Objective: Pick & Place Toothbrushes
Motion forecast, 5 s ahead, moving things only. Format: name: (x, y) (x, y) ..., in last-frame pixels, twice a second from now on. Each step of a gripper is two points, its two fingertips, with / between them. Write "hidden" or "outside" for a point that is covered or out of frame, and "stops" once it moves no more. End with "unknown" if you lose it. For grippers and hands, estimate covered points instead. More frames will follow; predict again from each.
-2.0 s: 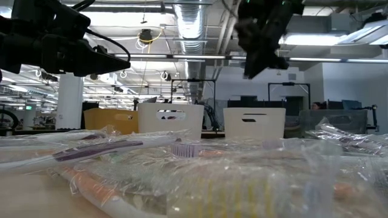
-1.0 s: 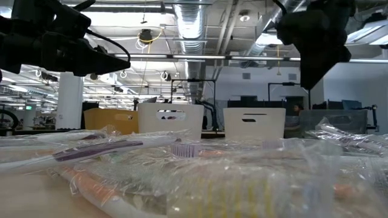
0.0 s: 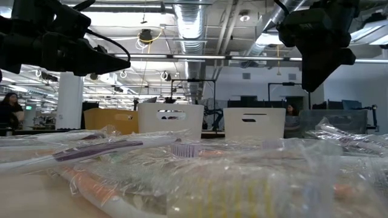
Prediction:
wrapped orange and white toothbrush: hidden hidden hidden hidden hidden hidden hidden hidden hidden (314, 140) (278, 120)
robot's left gripper: (130, 65)/(126, 64) (130, 67)/(125, 66) (130, 67)/(125, 66) (129, 71)/(124, 71) (129, 73)/(124, 72) (128, 74)/(124, 73) (128, 75)/(123, 73) (128, 76)/(123, 74) (128, 77)/(123, 75) (130, 68)/(125, 66) (127, 65)/(121, 62)
robot's right gripper: (304, 89)/(308, 91) (284, 75)/(287, 79) (283, 75)/(286, 79) (281, 73)/(289, 83) (305, 84)/(319, 92) (302, 118)/(317, 117) (302, 146)/(317, 141) (302, 154)/(313, 150) (307, 154)/(308, 154) (302, 148)/(302, 147) (256, 113)/(256, 113)

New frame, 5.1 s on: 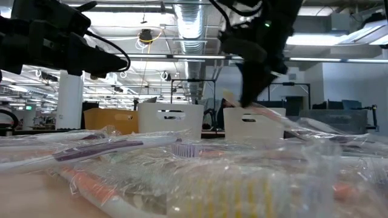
wrapped orange and white toothbrush: (269, 115) (217, 95) (176, 63) (156, 42) (155, 42) (155, 41) (155, 41) (153, 44) (143, 46) (144, 38) (133, 59)
robot's left gripper: (127, 64)/(120, 61) (127, 64)/(120, 61) (125, 48)/(116, 43) (131, 35)/(123, 29) (155, 40)/(142, 27) (163, 45)/(154, 35) (159, 41)/(158, 40) (157, 45)/(157, 45) (147, 56)/(147, 56) (147, 41)/(147, 41) (128, 65)/(128, 65)
robot's right gripper: (242, 105)/(242, 105) (200, 77)/(200, 77) (163, 33)/(163, 33) (150, 14)/(150, 14) (150, 16)/(150, 16) (150, 16)/(150, 16) (150, 18)/(150, 19) (162, 28)/(166, 31) (210, 16)/(214, 19) (233, 35)/(237, 34) (237, 44)/(242, 43)

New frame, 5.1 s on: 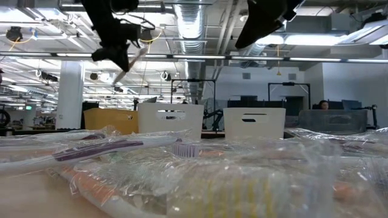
wrapped orange and white toothbrush: (130, 65) (123, 82) (119, 91) (117, 94) (117, 100) (116, 121) stops
robot's left gripper: (128, 71)/(128, 71) (120, 89)/(119, 89) (113, 98)/(112, 98) (113, 100)/(111, 101) (114, 100)/(112, 101) (117, 98)/(113, 100) (124, 74)/(121, 76) (127, 71)/(124, 72) stops
robot's right gripper: (237, 46)/(242, 45) (238, 45)/(242, 44) (238, 45)/(243, 44) (238, 45)/(243, 44) (238, 45)/(243, 44) (239, 45)/(243, 44) (280, 66)/(277, 68) (325, 70)/(318, 72) (321, 66)/(319, 71) (285, 57)/(281, 66) (271, 78)/(259, 80)

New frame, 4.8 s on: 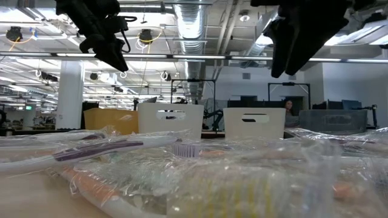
wrapped blue and white toothbrush: hidden hidden hidden hidden (242, 140) (229, 102) (217, 63) (204, 24) hidden hidden hidden
robot's left gripper: (127, 71)/(124, 71) (127, 71)/(124, 71) (127, 70)/(124, 71) (127, 70)/(124, 71) (127, 70)/(124, 71) (127, 70)/(125, 71) (130, 68)/(128, 68) (124, 57)/(116, 54) (121, 18)/(106, 13) outside outside
robot's right gripper: (286, 73)/(274, 76) (276, 122)/(258, 117) (289, 160)/(269, 150) (285, 158)/(282, 157) (278, 134)/(275, 132) (271, 95)/(271, 95) (263, 64)/(262, 64) (250, 25)/(250, 25) outside outside outside

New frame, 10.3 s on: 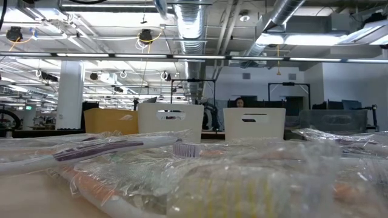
wrapped blue and white toothbrush: (158, 2) (162, 6) (175, 39) (175, 70) (176, 85) (175, 91) (174, 97) (176, 117) stops
robot's left gripper: outside outside (195, 32)/(195, 31) (194, 65)/(194, 65) (192, 90)/(192, 90) (191, 94)/(191, 93) (187, 98)/(187, 95) (183, 100)/(185, 96) (174, 40)/(172, 31) (136, 4)/outside (128, 23)/(114, 12)
robot's right gripper: outside outside outside outside outside outside outside outside outside (310, 29)/(307, 36) (305, 53)/(307, 58)

